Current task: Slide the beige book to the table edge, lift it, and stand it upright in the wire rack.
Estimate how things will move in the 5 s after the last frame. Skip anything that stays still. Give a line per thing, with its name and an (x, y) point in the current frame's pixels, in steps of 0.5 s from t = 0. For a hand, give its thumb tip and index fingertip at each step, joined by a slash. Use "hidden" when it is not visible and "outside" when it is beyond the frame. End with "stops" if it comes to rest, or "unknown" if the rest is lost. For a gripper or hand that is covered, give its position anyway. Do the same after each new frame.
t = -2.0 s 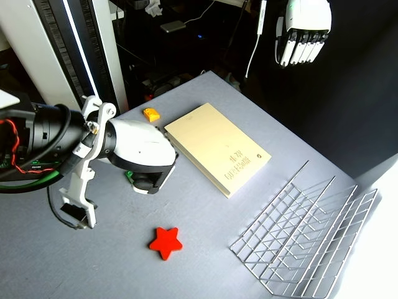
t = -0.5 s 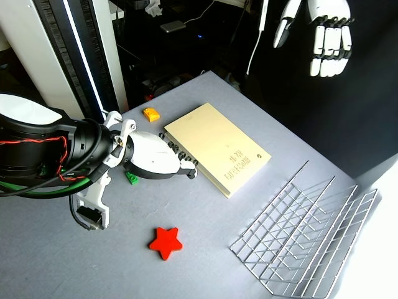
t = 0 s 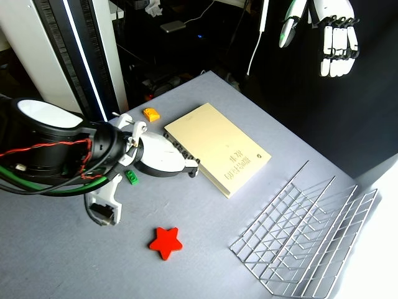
beige book: (217, 149) (217, 149) (224, 144) (228, 141) (234, 137) (239, 133) (244, 130) (247, 127) (249, 126) (252, 122) (255, 119)
left robot hand: (151, 153)/(170, 143) (162, 150)/(178, 146) (173, 143)/(188, 143) (180, 142)/(195, 141) (190, 137)/(205, 137) (198, 134)/(212, 133) (207, 134)/(220, 134) (211, 132)/(225, 131) (213, 131)/(227, 131) (220, 125)/(234, 125) (223, 121)/(237, 122)
right robot hand: (282, 46)/(324, 75) (282, 46)/(323, 76) (283, 48)/(325, 76) (284, 49)/(325, 77) (283, 50)/(323, 79) (282, 52)/(321, 81) (282, 53)/(321, 83) (290, 66)/(323, 94) (310, 68)/(343, 90) (321, 64)/(357, 85) (317, 65)/(359, 84)

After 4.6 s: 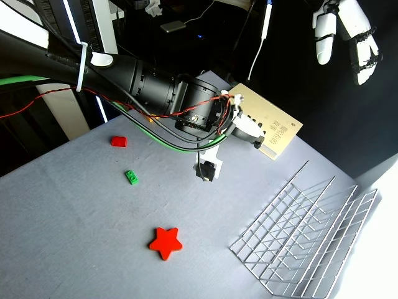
beige book: (253, 121) (256, 119) (258, 116) (260, 116) stops
left robot hand: (221, 123)/(235, 124) (223, 121)/(238, 121) (225, 118)/(240, 118) (223, 118)/(237, 118) (220, 119)/(235, 117) (205, 133)/(224, 127) (182, 133)/(210, 125) (152, 129)/(191, 123) (138, 123)/(181, 116) (124, 120)/(171, 111) (107, 124)/(157, 112)
right robot hand: (323, 63)/(360, 83) (315, 65)/(358, 84) (307, 68)/(356, 85) (298, 72)/(339, 89) (289, 75)/(321, 93) (281, 84)/(305, 102) (280, 96)/(299, 112) (284, 103)/(300, 117) (283, 108)/(298, 117) (279, 111)/(295, 117) (275, 112)/(291, 117)

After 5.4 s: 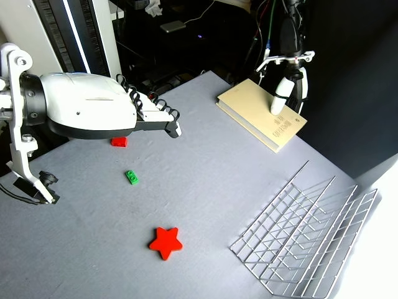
beige book: (261, 115) (261, 112) (269, 107) (277, 102) (294, 96) (319, 90) (343, 83) (356, 77) (366, 73) (369, 77) (363, 83)
right robot hand: (274, 113)/(290, 117) (272, 111)/(289, 116) (279, 107)/(296, 113) (285, 102)/(303, 110) (301, 93)/(319, 102) (323, 81)/(341, 91) (345, 70)/(363, 81) (358, 61)/(377, 73) (364, 49)/(387, 66) (361, 59)/(389, 72) (349, 70)/(381, 80)

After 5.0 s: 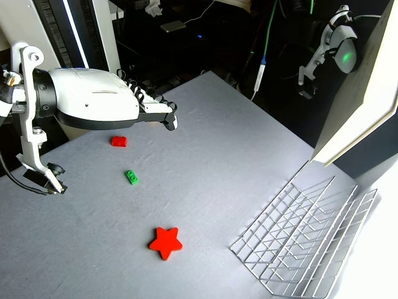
beige book: (363, 83) (353, 89) (346, 102) (342, 117) (341, 131) (336, 137) (329, 141) (326, 146) (326, 151) (327, 153) (333, 154)
left robot hand: (104, 114)/(152, 102) (97, 117)/(149, 104) (93, 118)/(147, 105) (92, 118)/(146, 105) (92, 117)/(146, 104) (93, 115)/(147, 102) (94, 114)/(148, 101) (98, 113)/(150, 100) (102, 111)/(152, 99) (107, 109)/(156, 96) (112, 106)/(159, 94)
right robot hand: (349, 70)/(381, 80) (337, 80)/(372, 86) (325, 95)/(368, 97) (320, 112)/(368, 111) (318, 125)/(367, 125) (312, 130)/(362, 131) (305, 133)/(355, 133) (303, 138)/(352, 136) (305, 142)/(352, 140) (306, 144)/(353, 139) (312, 145)/(359, 138)

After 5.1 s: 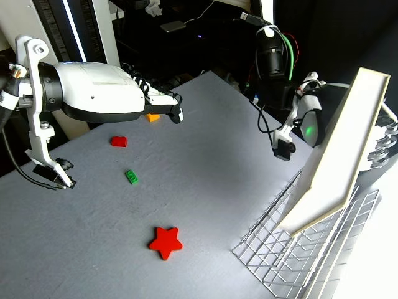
beige book: (334, 154) (328, 148) (317, 150) (309, 151) (309, 150) (309, 149) (320, 150) (330, 155) (342, 164) (311, 147) (313, 139)
left robot hand: (113, 106)/(159, 93) (115, 105)/(161, 92) (120, 101)/(164, 88) (123, 100)/(165, 87) (125, 97)/(168, 85) (126, 96)/(169, 83) (126, 96)/(169, 83) (126, 96)/(169, 83) (129, 93)/(170, 81) (129, 92)/(171, 80) (134, 90)/(174, 76)
right robot hand: (313, 145)/(361, 138) (307, 141)/(354, 131) (299, 143)/(342, 133) (293, 144)/(334, 135) (292, 143)/(334, 133) (292, 141)/(335, 130) (300, 143)/(345, 131) (310, 146)/(356, 138) (325, 149)/(364, 146) (294, 136)/(339, 128) (294, 128)/(342, 121)

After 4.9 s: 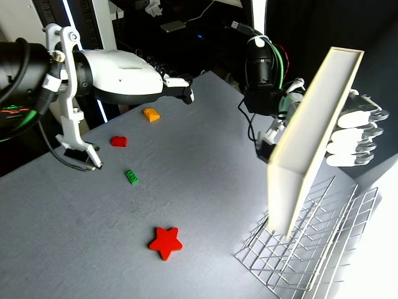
beige book: (310, 139) (326, 138) (317, 135) (308, 133) (305, 138) (302, 143) (299, 143) (297, 143) (292, 161) (295, 167) (286, 186)
left robot hand: (132, 91)/(173, 77) (141, 85)/(179, 71) (143, 84)/(181, 70) (145, 83)/(182, 70) (146, 82)/(182, 68) (148, 80)/(182, 67) (149, 79)/(182, 66) stops
right robot hand: (291, 128)/(340, 121) (306, 130)/(351, 118) (298, 126)/(345, 116) (291, 121)/(339, 113) (288, 128)/(333, 118) (285, 135)/(328, 123) (283, 134)/(326, 122) (280, 133)/(325, 122) (280, 146)/(321, 145) (282, 154)/(325, 153) (277, 169)/(315, 173)

